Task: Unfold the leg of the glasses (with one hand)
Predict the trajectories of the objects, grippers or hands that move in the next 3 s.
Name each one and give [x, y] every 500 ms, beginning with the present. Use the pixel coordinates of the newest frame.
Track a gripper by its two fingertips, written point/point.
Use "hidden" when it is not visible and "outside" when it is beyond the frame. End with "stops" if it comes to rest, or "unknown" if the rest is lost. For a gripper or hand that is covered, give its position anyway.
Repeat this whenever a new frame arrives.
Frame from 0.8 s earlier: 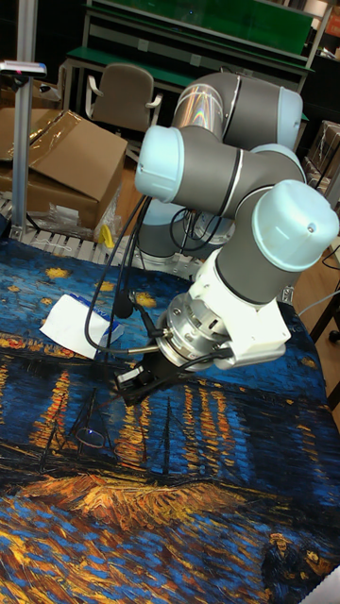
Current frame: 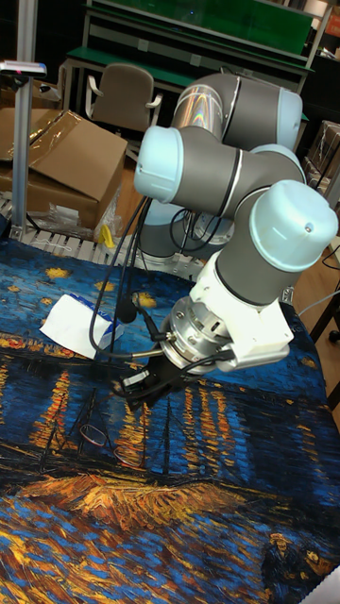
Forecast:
black two-finger gripper: [132, 408]/[149, 407] [128, 399]/[140, 400] [124, 391]/[130, 393] [120, 399]/[126, 400] [117, 407]/[122, 408] [113, 411]/[117, 412] [109, 414]/[114, 415]

